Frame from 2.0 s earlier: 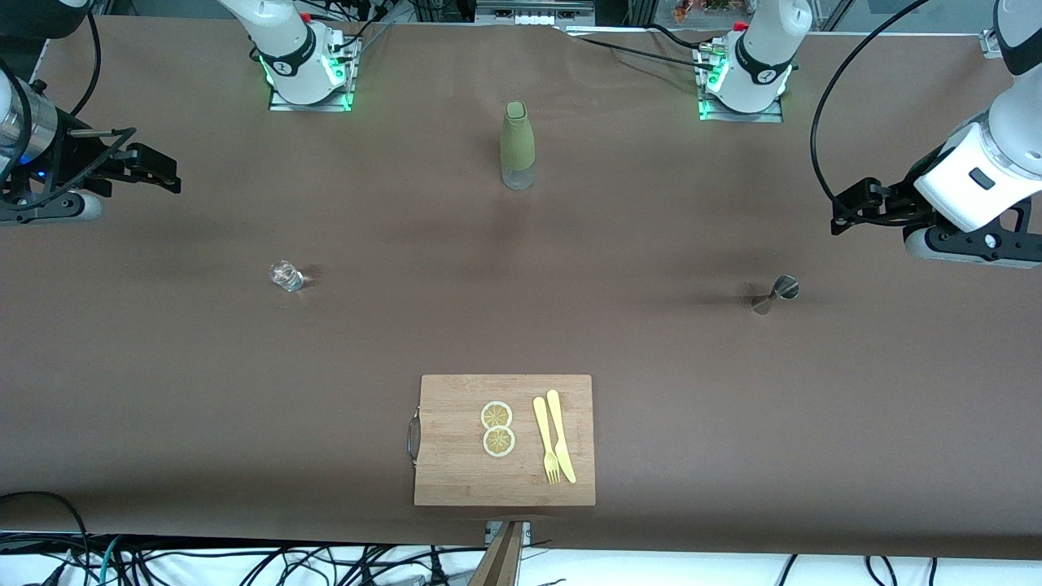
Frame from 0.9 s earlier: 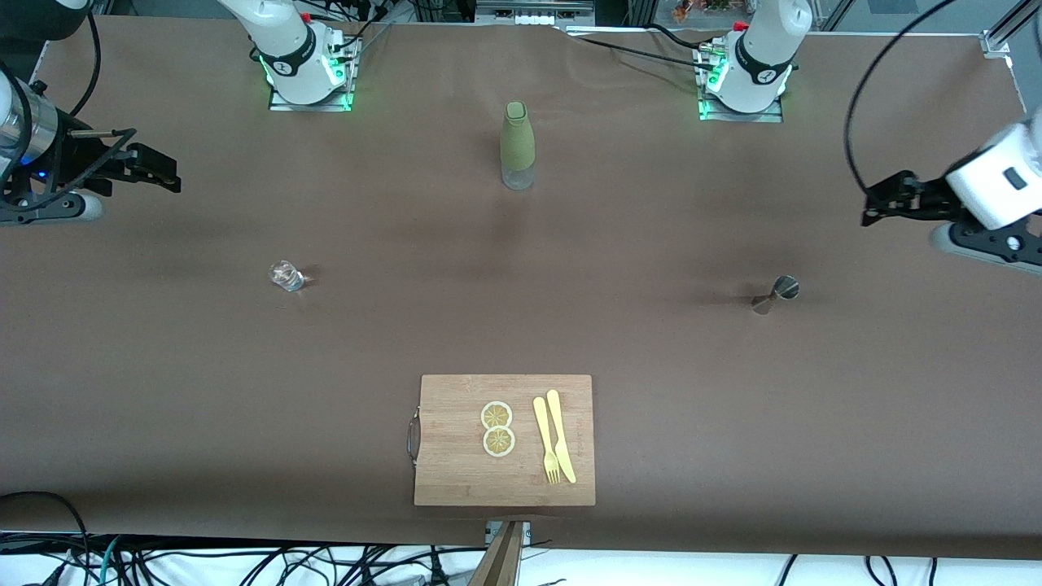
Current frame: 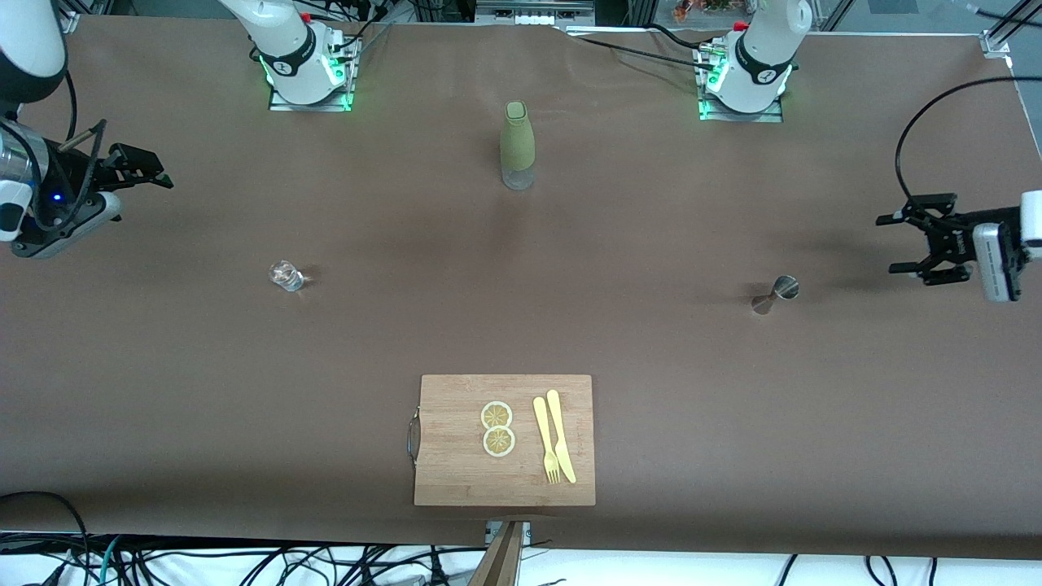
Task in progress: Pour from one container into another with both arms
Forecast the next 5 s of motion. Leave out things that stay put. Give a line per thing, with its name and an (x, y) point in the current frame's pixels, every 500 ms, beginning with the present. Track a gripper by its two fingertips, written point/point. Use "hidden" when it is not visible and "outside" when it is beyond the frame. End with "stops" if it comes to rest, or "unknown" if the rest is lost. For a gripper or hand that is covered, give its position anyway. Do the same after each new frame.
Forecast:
metal jigger: (775, 295) (775, 295) (775, 295) (775, 295) (775, 295) (775, 295) (774, 292) (772, 286) (769, 284) (721, 286) (650, 289)
robot's left gripper: (874, 224)/(887, 268) (831, 254)/(835, 297) (795, 272)/(801, 313) (773, 283)/(778, 325) (768, 276)/(771, 319) (759, 271)/(762, 310) (759, 270)/(761, 306) (759, 275)/(761, 299) (758, 282)/(759, 292) (718, 290)/(718, 300) (629, 294)/(628, 304)
robot's right gripper: (119, 214)/(167, 184) (140, 253)/(160, 207) (179, 282)/(185, 235) (235, 292)/(240, 249) (261, 296)/(266, 256) (279, 297)/(283, 258) (294, 295)/(297, 256) (300, 295)/(302, 257) (306, 293)/(308, 257) (312, 284)/(313, 269) (313, 283)/(313, 273)

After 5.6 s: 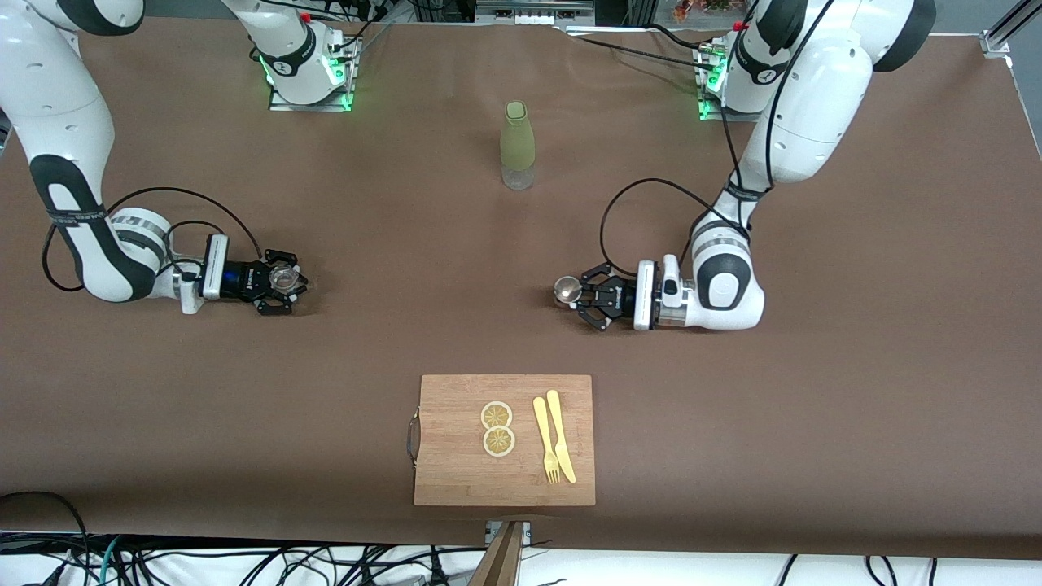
small clear glass cup: (287, 280) (299, 272) (310, 265) (322, 257) (346, 251) (367, 245) (381, 242) (387, 241) (394, 242) stops
metal jigger: (565, 291) (533, 288) (501, 284) (469, 280) (459, 278) (448, 276) (440, 275) stops
robot's left gripper: (554, 290)/(554, 300) (501, 267)/(500, 277) (475, 272)/(474, 282) (461, 279)/(461, 288) (451, 279)/(451, 289) (437, 277)/(437, 287) stops
robot's right gripper: (313, 289)/(314, 282) (321, 298)/(322, 291) (336, 288)/(337, 281) (356, 269)/(356, 261) (383, 261)/(384, 254) (401, 257)/(402, 249) (412, 254)/(412, 246) (419, 255)/(420, 248) (424, 257)/(425, 249) stops

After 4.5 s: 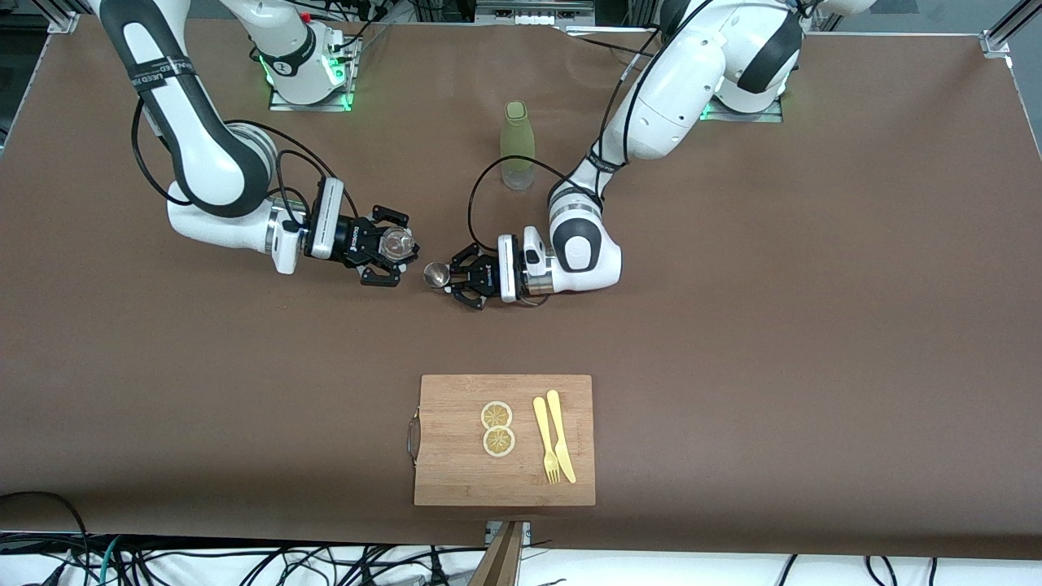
small clear glass cup: (399, 244) (398, 245) (397, 243) (399, 243) (401, 243) (403, 244) (405, 244) (405, 241) (405, 236) (361, 243) (317, 250)
metal jigger: (436, 275) (436, 277) (436, 277) (436, 277) (435, 277) (435, 277) (435, 277) (434, 277) (433, 278) (472, 286) (526, 291)
robot's left gripper: (430, 277)/(430, 287) (429, 278)/(430, 287) (429, 277)/(430, 287) (429, 278)/(430, 287) (429, 278)/(430, 288) (429, 279)/(429, 289) (429, 279)/(429, 289) (428, 278)/(429, 288) (427, 280)/(428, 290) (443, 292)/(444, 302) (512, 294)/(512, 304)
robot's right gripper: (427, 259)/(427, 252) (425, 263)/(426, 256) (423, 260)/(425, 253) (420, 262)/(421, 255) (423, 263)/(425, 256) (423, 264)/(424, 257) (425, 263)/(427, 256) (426, 262)/(428, 255) (432, 252)/(433, 245) (400, 254)/(402, 246) (344, 261)/(345, 254)

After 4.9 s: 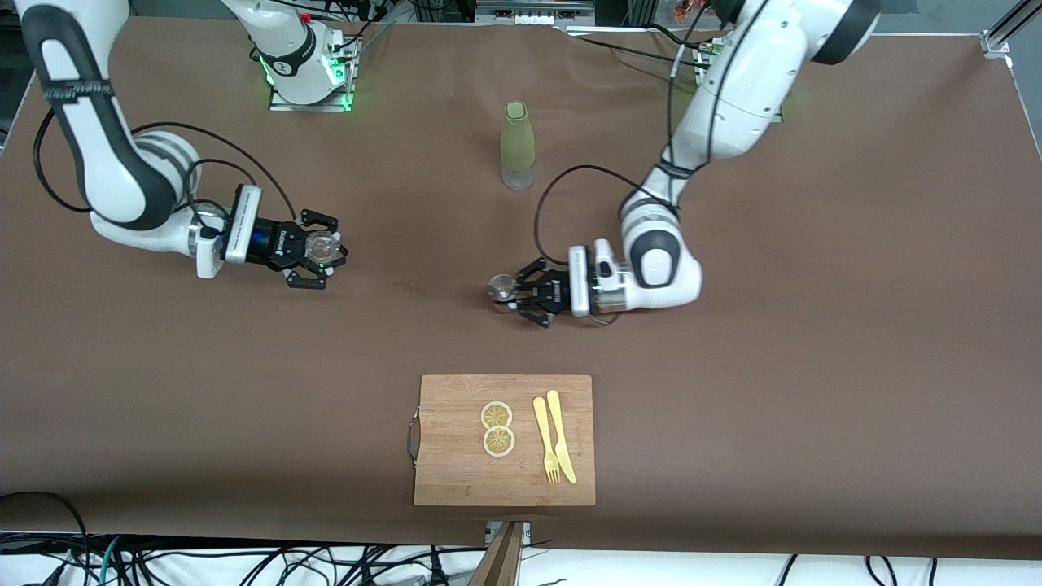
small clear glass cup: (326, 249) (287, 253) (296, 255) (298, 260) stops
metal jigger: (503, 291) (608, 290) (719, 284) (775, 270) (794, 264) stops
robot's left gripper: (493, 293)/(493, 304) (594, 290)/(593, 300) (706, 284)/(705, 293) (763, 271)/(764, 280) (788, 259)/(789, 268) (783, 263)/(783, 272) (785, 263)/(786, 281) (832, 259)/(828, 300) (856, 270)/(855, 313) (826, 275)/(841, 311) (869, 262)/(906, 303)
robot's right gripper: (355, 262)/(357, 255) (310, 264)/(312, 258) (323, 265)/(324, 259) (324, 271)/(325, 265) (320, 280)/(323, 265) (301, 289)/(310, 251) (249, 287)/(261, 249) (225, 283)/(239, 242) (214, 284)/(233, 243) (180, 277)/(207, 241) (144, 255)/(181, 228)

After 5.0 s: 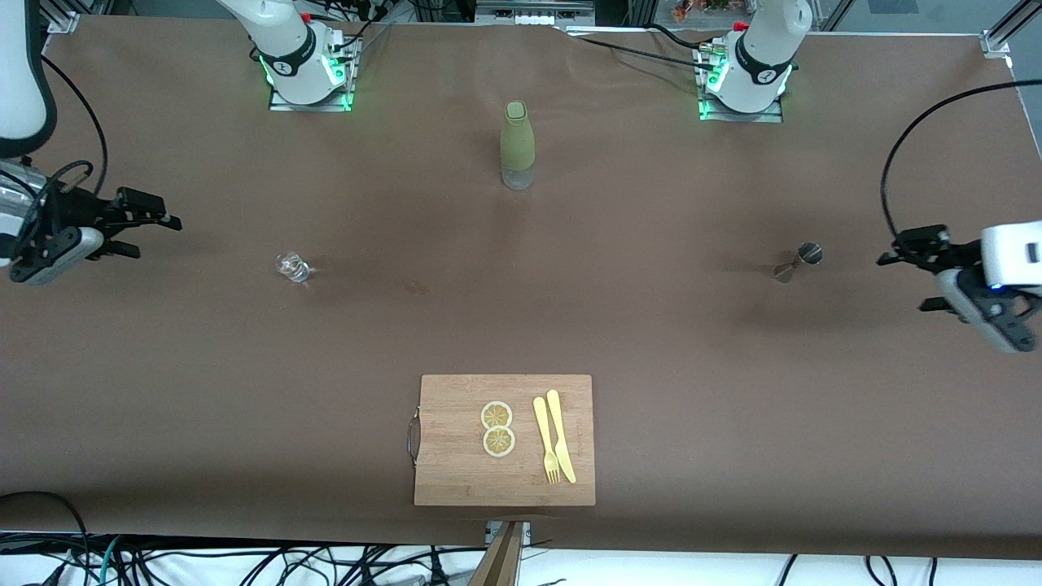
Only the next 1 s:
robot's left gripper: (877, 262)/(916, 304) (917, 227)/(982, 249) (882, 200)/(949, 209)
robot's right gripper: (138, 252)/(178, 227) (97, 208)/(156, 198) (70, 173)/(139, 170)

